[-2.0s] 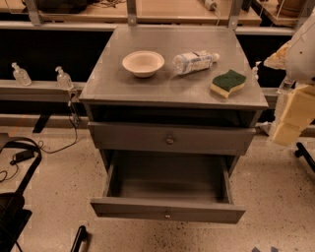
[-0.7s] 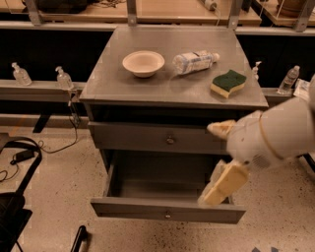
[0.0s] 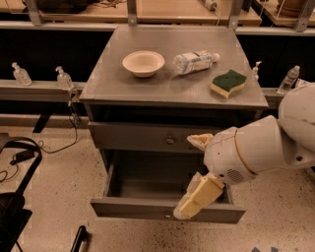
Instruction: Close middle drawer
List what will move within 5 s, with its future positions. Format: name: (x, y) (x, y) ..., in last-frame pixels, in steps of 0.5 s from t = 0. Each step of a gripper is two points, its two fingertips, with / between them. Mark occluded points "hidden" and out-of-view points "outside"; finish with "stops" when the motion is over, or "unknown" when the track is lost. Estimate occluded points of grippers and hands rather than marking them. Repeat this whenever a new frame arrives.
robot gripper: (187, 138)/(178, 217) (189, 160)/(181, 230) (194, 192)/(188, 250) (197, 207)/(194, 250) (202, 209)/(198, 250) (207, 210)/(202, 250) (204, 212)/(202, 250) (201, 219)/(200, 238) (201, 220)/(202, 224) (200, 213)/(200, 217) (200, 208)/(200, 212)

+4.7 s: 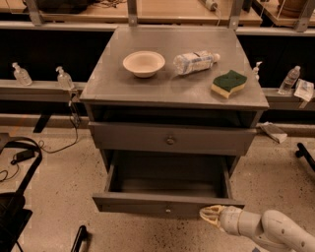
grey drawer with round knob: (168, 185) (168, 182) (168, 182) (168, 181) (168, 180) (168, 178) (168, 176) (168, 174) (168, 173) stops
robot gripper: (200, 211)/(200, 215) (199, 207)/(200, 211) (195, 205)/(195, 209) (189, 205)/(188, 208) (182, 202)/(182, 205) (177, 198)/(176, 202) (175, 194)/(174, 198) (173, 193)/(172, 197) (171, 192)/(170, 196) stops

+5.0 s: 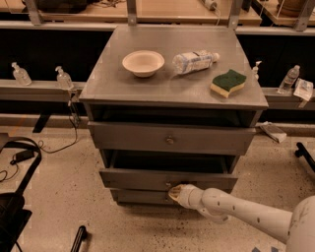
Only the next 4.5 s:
robot gripper: (169, 191)/(168, 194) (168, 190)/(168, 194) (168, 190)/(167, 193) (168, 187)/(167, 190) (168, 185)/(167, 188) (168, 183)/(168, 186) (168, 183)/(168, 186) (168, 183)/(168, 186) (170, 182)/(168, 187) (172, 181)/(169, 189)

